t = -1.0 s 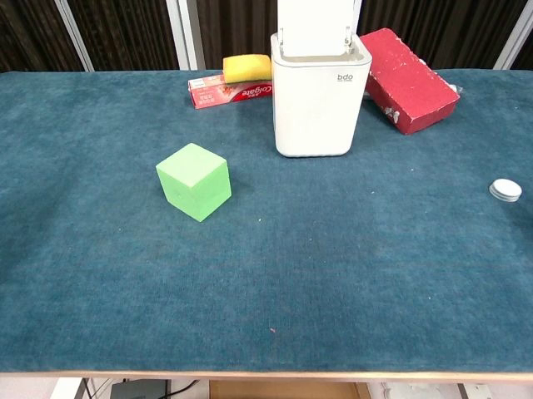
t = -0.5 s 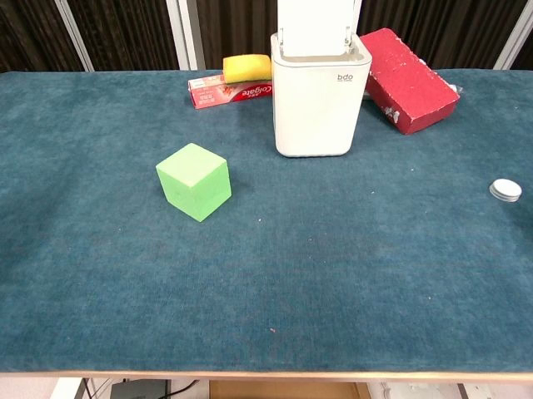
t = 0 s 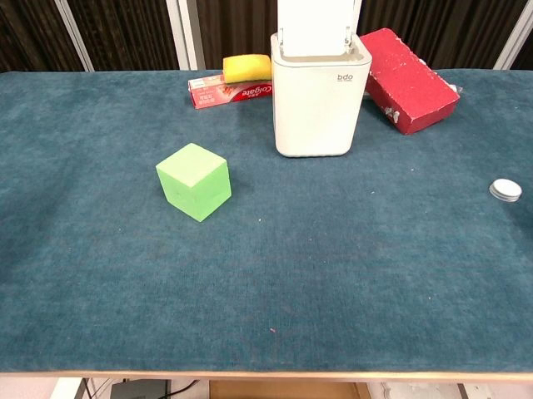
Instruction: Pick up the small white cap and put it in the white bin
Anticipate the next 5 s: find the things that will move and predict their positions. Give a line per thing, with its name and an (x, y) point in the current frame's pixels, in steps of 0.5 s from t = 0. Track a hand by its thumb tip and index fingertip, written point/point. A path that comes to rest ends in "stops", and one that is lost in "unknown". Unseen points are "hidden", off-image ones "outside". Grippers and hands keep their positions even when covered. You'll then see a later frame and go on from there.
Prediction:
small white cap: (505, 190) (505, 190) (505, 190) (505, 190) (505, 190) (505, 190) (505, 182) (472, 101) hidden hidden hidden
black robot hand: outside outside (521, 182)/(508, 148) (509, 194)/(505, 169) (501, 196)/(501, 176) (501, 197)/(506, 180) (500, 191)/(509, 173) (468, 111)/(476, 91) (368, 5)/(369, 0) (329, 26)/(331, 1) (328, 22)/(329, 0)

